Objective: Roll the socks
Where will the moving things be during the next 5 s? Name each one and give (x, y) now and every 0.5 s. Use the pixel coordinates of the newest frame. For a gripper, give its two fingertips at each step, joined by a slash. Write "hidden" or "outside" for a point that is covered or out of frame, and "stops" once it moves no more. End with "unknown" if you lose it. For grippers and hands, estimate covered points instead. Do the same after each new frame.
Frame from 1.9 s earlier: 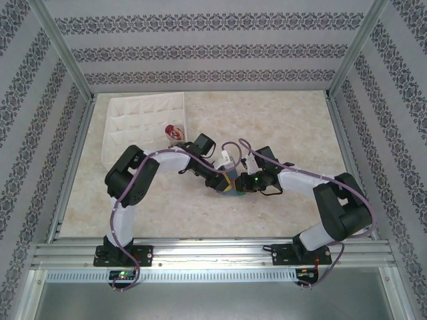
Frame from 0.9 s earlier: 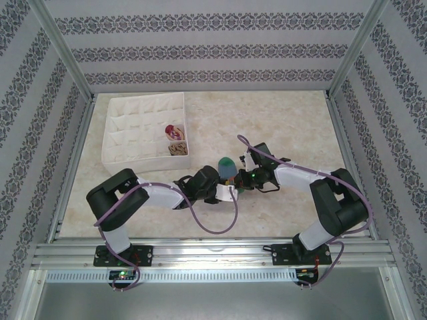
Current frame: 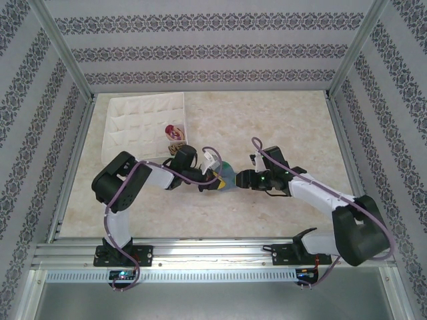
robot's left gripper: (223, 182)/(224, 183) (225, 182)/(225, 182) (218, 168)/(221, 175) (228, 185)/(228, 199) (232, 191)/(232, 195) (226, 185)/(226, 186) (225, 184)/(225, 184) (222, 178)/(225, 185) (223, 176)/(224, 189) (229, 186)/(228, 194) (228, 182)/(228, 182)
robot's right gripper: (237, 181)/(247, 183) (232, 179)/(234, 179) (237, 187)/(238, 187) (238, 190)/(238, 190) (239, 192)/(240, 192) (241, 184)/(251, 186) (235, 180)/(245, 182) (233, 181)/(235, 182) (232, 183)/(234, 183) (233, 184)/(235, 184) (236, 174)/(247, 176)

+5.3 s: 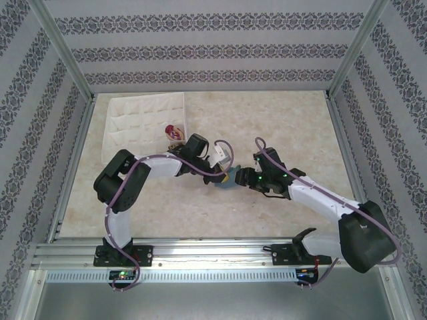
blue and green socks: (228, 177) (230, 180) (232, 179) (233, 178) (235, 176) (231, 173) (226, 166) (215, 149) (201, 129) (187, 109) (191, 114)
white divided organizer box: (145, 133) (145, 133) (145, 133) (145, 133) (145, 133) (145, 133) (145, 133) (149, 135) (153, 137) (157, 139) (164, 144)
red patterned sock roll: (175, 133) (175, 133) (175, 133) (175, 133) (175, 133) (175, 133) (175, 133) (178, 134) (183, 136) (187, 138) (194, 143)
brown patterned sock roll: (177, 149) (177, 149) (177, 149) (177, 149) (177, 149) (177, 149) hidden hidden hidden (190, 154) (198, 160)
robot's left gripper: (227, 178)/(227, 178) (228, 179)/(230, 182) (222, 180)/(224, 187) (226, 175)/(229, 179) (229, 176)/(230, 179) (225, 174)/(227, 176) (220, 175)/(223, 178) (179, 129)/(186, 133) (162, 131)/(167, 131) (193, 152)/(198, 154) (211, 159)/(217, 164)
robot's right gripper: (237, 179)/(248, 183) (235, 181)/(246, 185) (237, 180)/(249, 185) (235, 179)/(247, 185) (236, 176)/(247, 184) (227, 168)/(232, 171) (226, 165)/(229, 166) (218, 141)/(221, 141) (185, 110)/(188, 109) (190, 109)/(193, 108) (211, 120)/(214, 119)

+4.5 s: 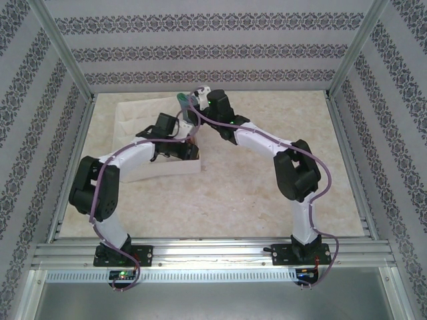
blue and green socks: (187, 109) (191, 114) (195, 119) (198, 124) (199, 126) (199, 127) (199, 129) (200, 132) (201, 134) (202, 135) (209, 131)
white divided organizer box: (157, 139) (164, 144) (171, 149) (174, 151) (175, 151) (174, 152) (174, 152) (174, 152) (175, 152) (175, 152) (182, 148)
red patterned sock roll: (187, 138) (194, 143) (201, 147) (204, 149) (204, 149) (204, 150) (204, 151) (205, 151) (206, 151) (206, 151) (212, 147)
brown patterned sock roll: (190, 154) (198, 160) (206, 166) (209, 168) (210, 168) (210, 169) (210, 170) (211, 170) (211, 171) (211, 171) (218, 166)
robot's left gripper: (193, 152)/(197, 153) (211, 159)/(217, 165) (185, 139)/(192, 141) (184, 144)/(190, 144) (181, 144)/(187, 144) (181, 144)/(187, 144) (179, 137)/(186, 136) (180, 134)/(186, 133) (180, 131)/(186, 131) (177, 130)/(184, 130) (172, 133)/(179, 134)
robot's right gripper: (190, 109)/(193, 108) (211, 120)/(214, 119) (200, 119)/(203, 118) (200, 125)/(202, 123) (203, 128)/(206, 127) (200, 131)/(203, 130) (198, 135)/(207, 129) (198, 134)/(209, 129) (199, 127)/(211, 123) (193, 124)/(199, 122) (199, 128)/(204, 127)

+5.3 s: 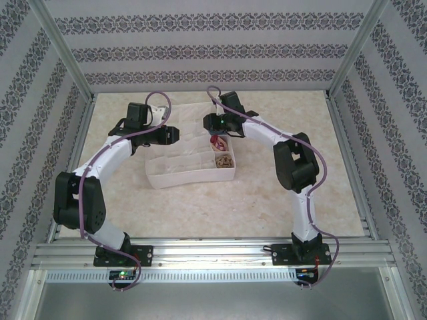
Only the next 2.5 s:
blue and green socks: (217, 127) (217, 127) (217, 126) (217, 126) (221, 125) (230, 120)
white divided organizer box: (189, 144) (189, 144) (189, 144) (190, 144) (194, 143) (205, 140)
red patterned sock roll: (219, 143) (219, 143) (219, 143) (219, 143) (223, 141) (234, 137)
brown patterned sock roll: (224, 161) (224, 161) (224, 161) (225, 161) (228, 159) (241, 155)
robot's left gripper: (171, 134)/(179, 135) (137, 124)/(148, 125) (106, 146)/(130, 146) (111, 149)/(134, 147) (124, 157)/(146, 157) (130, 146)/(152, 148)
robot's right gripper: (205, 123)/(212, 123) (214, 105)/(225, 104) (258, 134)/(276, 134) (281, 148)/(305, 152) (280, 150)/(303, 152) (277, 146)/(300, 147)

